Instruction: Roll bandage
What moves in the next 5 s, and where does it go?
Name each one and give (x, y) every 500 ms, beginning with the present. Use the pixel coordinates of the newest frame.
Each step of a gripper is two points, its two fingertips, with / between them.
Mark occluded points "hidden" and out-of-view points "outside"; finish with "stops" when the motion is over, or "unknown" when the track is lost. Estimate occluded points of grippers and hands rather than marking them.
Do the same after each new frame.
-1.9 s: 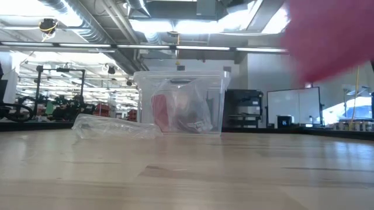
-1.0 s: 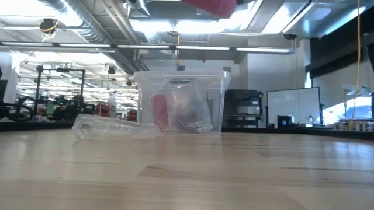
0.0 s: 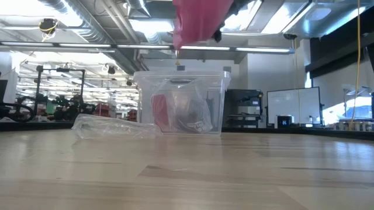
pink bandage: (202, 13) (213, 26) (219, 33) (222, 37) (201, 71) (197, 61) (219, 62) (230, 63) (222, 62) (218, 62) (217, 62)
robot's left gripper: outside (195, 1)/(195, 0) (198, 22)/(198, 20) (201, 15)/(201, 14) (201, 18)/(201, 17) outside outside outside outside stops
robot's right gripper: (182, 37)/(185, 43) (184, 51)/(189, 64) (196, 34)/(198, 51) (213, 5)/(212, 23) outside/(214, 16) outside outside (272, 47)/(256, 66) (238, 62)/(230, 78) (222, 73)/(219, 79) (222, 74)/(219, 79)

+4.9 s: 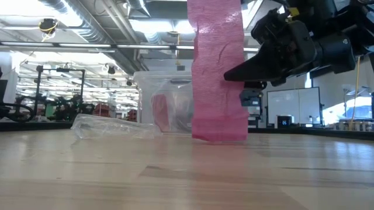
pink bandage: (217, 62) (216, 61) (214, 59) (213, 58) hidden hidden hidden (272, 9) hidden hidden (210, 3)
robot's right gripper: (223, 78)/(220, 83) (212, 71)/(208, 76) (202, 70)/(202, 71) (204, 70)/(204, 71) (228, 30)/(228, 31) outside outside outside outside outside outside

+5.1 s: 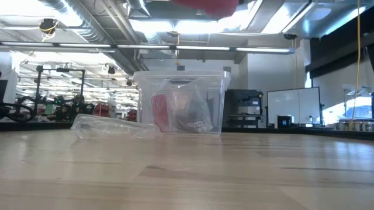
pink bandage: (210, 3) (206, 14) (209, 20) (206, 21) (204, 24) (205, 27) (201, 20) (201, 20) (200, 20) (194, 27) (196, 29)
robot's left gripper: outside outside outside outside (158, 2)/(158, 2) (161, 7)/(161, 7) (163, 8)/(163, 8) (166, 2)/(166, 2) outside outside outside
robot's right gripper: outside (195, 37)/(196, 39) (203, 34)/(205, 49) (204, 29)/(211, 56) (195, 10)/(206, 41) (211, 44)/(229, 68) (225, 9)/(240, 36) (229, 19)/(237, 40) (237, 10)/(232, 32) (240, 32)/(225, 47) (231, 29)/(219, 16)

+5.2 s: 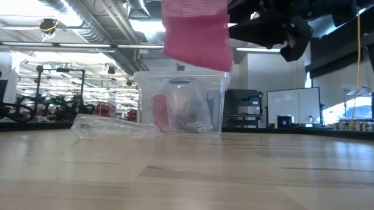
pink bandage: (196, 28) (200, 34) (203, 40) (199, 42) (197, 48) (196, 47) (204, 45) (204, 42) (198, 39) (192, 35) hidden
robot's right gripper: (223, 33)/(215, 20) (218, 15)/(218, 15) (232, 74)/(232, 74) (245, 70)/(240, 75) outside outside outside outside outside outside/(205, 1) (184, 3)/(185, 12)

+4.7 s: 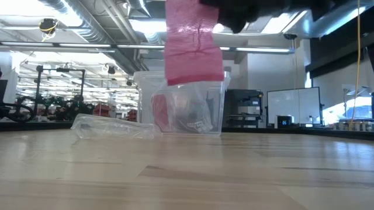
pink bandage: (193, 35) hidden hidden hidden (207, 1) hidden (209, 16) (207, 19) (198, 16) (190, 22) (183, 27)
robot's left gripper: outside outside outside outside outside outside outside outside outside (155, 14)/(155, 14) (153, 13)/(153, 13)
robot's right gripper: (198, 4)/(197, 16) (187, 3)/(186, 4) outside outside outside outside (193, 37)/(193, 38) (194, 34)/(197, 47) (191, 16)/(196, 42) outside/(192, 25) outside/(206, 23)

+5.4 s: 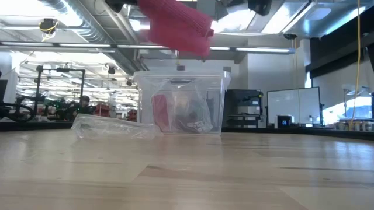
pink bandage: (179, 25) (188, 22) (193, 27) (198, 33) (199, 36) (200, 39) (201, 41) (206, 37) (212, 31) (216, 28) (216, 28)
robot's left gripper: (155, 3)/(155, 2) outside (163, 3)/(163, 4) (173, 13)/(173, 14) (173, 12)/(173, 13) outside outside outside outside stops
robot's right gripper: outside outside/(235, 3) (225, 13)/(219, 32) (213, 27)/(207, 47) (207, 39)/(206, 42) (219, 51)/(219, 51) (220, 41)/(219, 45) (257, 10)/(246, 24) (260, 36)/(245, 50) (253, 59)/(242, 67) (241, 67)/(235, 70)

